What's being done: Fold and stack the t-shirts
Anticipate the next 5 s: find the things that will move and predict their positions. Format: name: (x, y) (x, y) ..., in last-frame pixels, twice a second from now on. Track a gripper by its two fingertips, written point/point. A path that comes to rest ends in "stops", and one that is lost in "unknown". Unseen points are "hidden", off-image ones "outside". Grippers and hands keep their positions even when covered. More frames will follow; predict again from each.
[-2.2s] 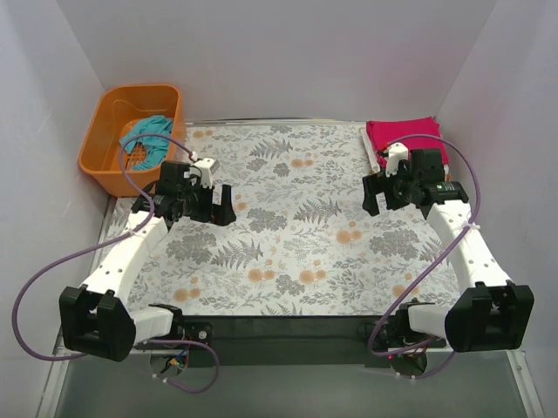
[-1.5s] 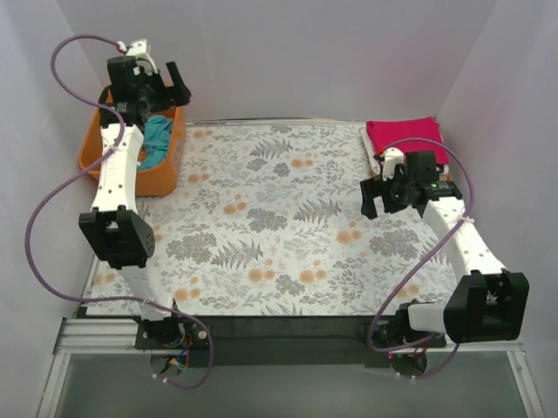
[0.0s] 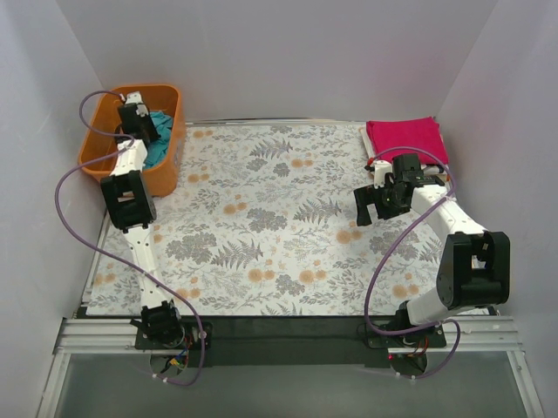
turquoise t-shirt: (148, 141) (151, 108) (180, 80) (271, 200) (273, 213) (275, 227) (280, 233) (288, 242) (289, 237) (290, 232) (296, 151)
robot's left gripper: (152, 133)/(154, 132) (132, 69)/(136, 68) (179, 17)/(183, 19) (240, 179)/(248, 182) (213, 203)/(231, 212) (223, 218)/(239, 226) (221, 234)/(225, 237) (228, 205)/(242, 212) (251, 210)/(267, 220) (267, 220)/(269, 222) (230, 146)/(232, 147)
robot's right gripper: (359, 223)/(384, 215) (358, 218)/(384, 210) (359, 207)/(385, 198) (360, 211)/(386, 200) (339, 231)/(356, 220) (315, 231)/(328, 224) (347, 236)/(347, 236) (346, 206)/(355, 198) (334, 211)/(344, 204) (333, 212)/(333, 211) (379, 132)/(380, 132)

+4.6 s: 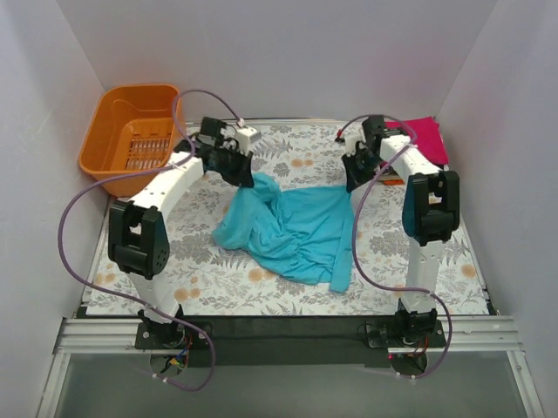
turquoise t-shirt: (290, 231) (294, 168) (283, 237) (283, 237) (283, 237) (283, 237) (284, 236) (284, 233) stops
robot's left gripper: (253, 185)/(254, 186) (212, 175)/(213, 177) (201, 241)/(210, 255) (200, 187)/(218, 193) (194, 191)/(221, 192) (190, 198)/(218, 197) (176, 212)/(205, 211) (181, 206)/(208, 205) (189, 190)/(217, 188) (195, 183)/(221, 181) (207, 183)/(217, 183)
robot's right gripper: (348, 190)/(349, 189) (395, 148)/(396, 147) (383, 248)/(389, 239) (365, 184)/(373, 178) (351, 191)/(364, 183) (352, 194)/(367, 185) (350, 195)/(365, 187) (354, 192)/(359, 190) stops

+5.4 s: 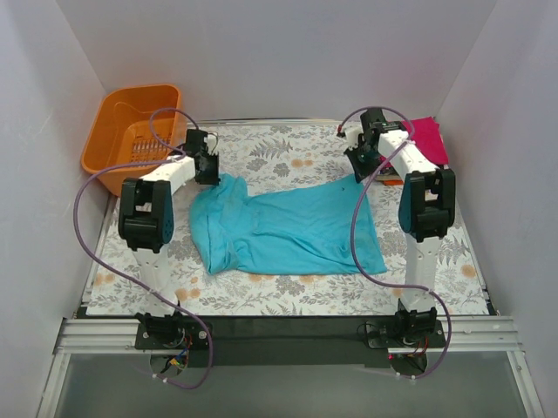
turquoise t-shirt: (286, 228) (290, 139) (266, 153) (271, 211) (278, 236) (282, 231) (283, 228) (283, 228) (283, 228) (280, 229) (276, 230)
robot's left gripper: (216, 183)/(218, 183) (192, 112)/(195, 113) (147, 87)/(152, 88) (71, 114)/(77, 115) (167, 145)/(171, 146) (205, 167)/(207, 168) (208, 153)/(211, 153) (209, 151)/(212, 151) (205, 151)/(219, 153) (198, 229)/(207, 231) (181, 241)/(188, 243)
robot's right gripper: (358, 181)/(359, 180) (375, 139)/(376, 138) (431, 99)/(432, 98) (478, 98)/(480, 97) (394, 153)/(395, 152) (370, 168)/(371, 167) (371, 146)/(372, 146) (370, 150)/(371, 150) (366, 152)/(372, 147) (383, 233)/(384, 232) (380, 258)/(381, 257)

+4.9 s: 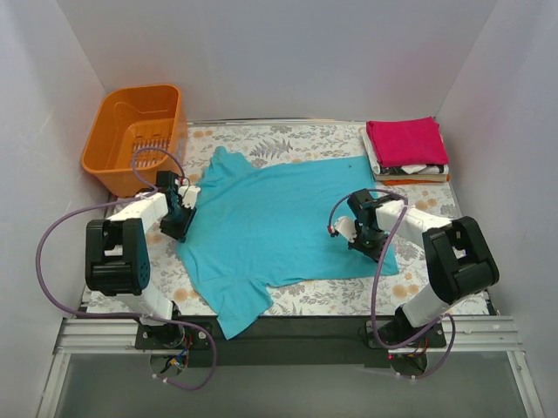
turquoise t-shirt: (276, 229) (275, 233) (275, 233) (275, 233) (276, 233) (276, 233) (276, 236) (274, 241) (273, 247) stops
robot's left gripper: (176, 238)/(184, 240) (182, 194)/(197, 200) (218, 142)/(236, 145) (216, 152)/(235, 153) (215, 150)/(234, 151) (213, 150)/(232, 151) (223, 155)/(225, 155) (213, 129)/(215, 129) (207, 191)/(210, 192) (203, 217)/(217, 223) (205, 182)/(221, 187)
robot's right gripper: (377, 263)/(378, 262) (366, 269)/(368, 262) (353, 165)/(357, 160) (362, 169)/(368, 163) (359, 172)/(365, 168) (361, 170)/(362, 169) (360, 170)/(361, 169) (365, 165)/(366, 164) (370, 202)/(370, 201) (365, 219)/(370, 214) (367, 190)/(371, 186)

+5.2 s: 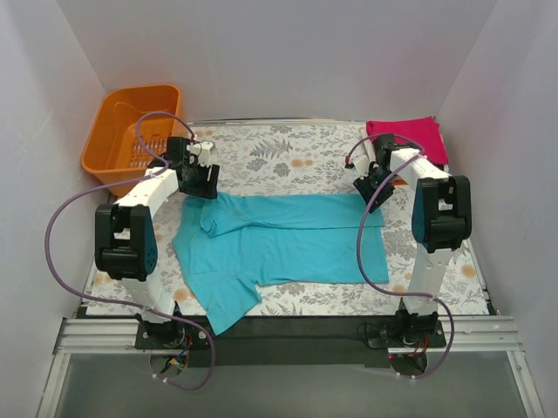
robot's left gripper: (201, 193)/(217, 196) (196, 198)/(216, 200) (200, 201)/(219, 201) (210, 200)/(213, 200) (203, 187)/(206, 187) (198, 176)/(204, 176) (198, 173)/(213, 175) (225, 196)/(239, 201) (229, 195)/(231, 196) (226, 210)/(228, 211) (216, 191)/(228, 194)
robot's right gripper: (370, 212)/(375, 208) (380, 210)/(387, 206) (376, 208)/(380, 207) (376, 206)/(377, 206) (380, 198)/(381, 198) (378, 188)/(379, 187) (378, 189)/(385, 187) (375, 198)/(380, 197) stops

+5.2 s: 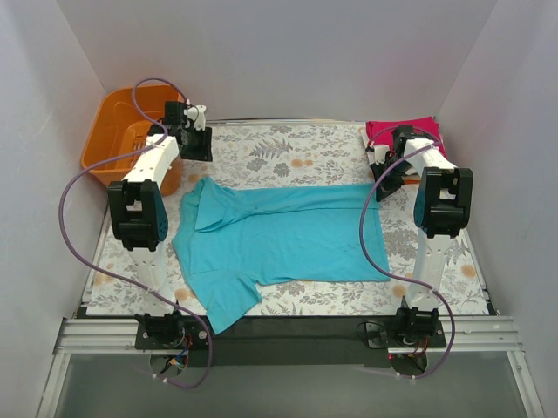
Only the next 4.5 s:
robot's left gripper: (202, 159)/(213, 160) (209, 190)/(218, 189) (199, 190)/(212, 189) (199, 199)/(212, 197) (201, 200)/(210, 198) (203, 199)/(205, 199) (197, 214)/(199, 214) (191, 220)/(203, 219) (216, 205)/(232, 209) (230, 216)/(240, 219)

